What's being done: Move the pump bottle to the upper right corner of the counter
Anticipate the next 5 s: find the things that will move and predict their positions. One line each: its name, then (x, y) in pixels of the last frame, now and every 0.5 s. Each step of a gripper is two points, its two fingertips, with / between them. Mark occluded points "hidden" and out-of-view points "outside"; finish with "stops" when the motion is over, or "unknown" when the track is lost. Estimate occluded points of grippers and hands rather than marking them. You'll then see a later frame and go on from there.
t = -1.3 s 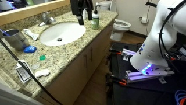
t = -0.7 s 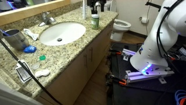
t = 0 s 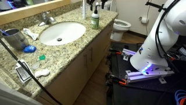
green pump bottle: (95, 20) (95, 20) (95, 20) (95, 20) (92, 17) (88, 14) (84, 11) (74, 6) (63, 1) (47, 1) (36, 5)
gripper: (102, 9)/(92, 11) (101, 8)/(91, 10) (102, 8)/(91, 11) (102, 8)/(92, 9) (100, 9)/(93, 10) (97, 8)/(94, 8) (89, 2)/(87, 2) outside outside outside outside

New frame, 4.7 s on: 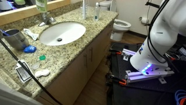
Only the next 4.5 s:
green pump bottle: (41, 2) (33, 7) (33, 10) (35, 14) (35, 18) (34, 20) stops
gripper: outside outside outside (35, 6)/(32, 5) (35, 9)/(32, 9) (33, 8)/(31, 8) (32, 10)/(30, 9) (32, 9)/(30, 9) (35, 10)/(31, 8) (36, 10)/(30, 4)

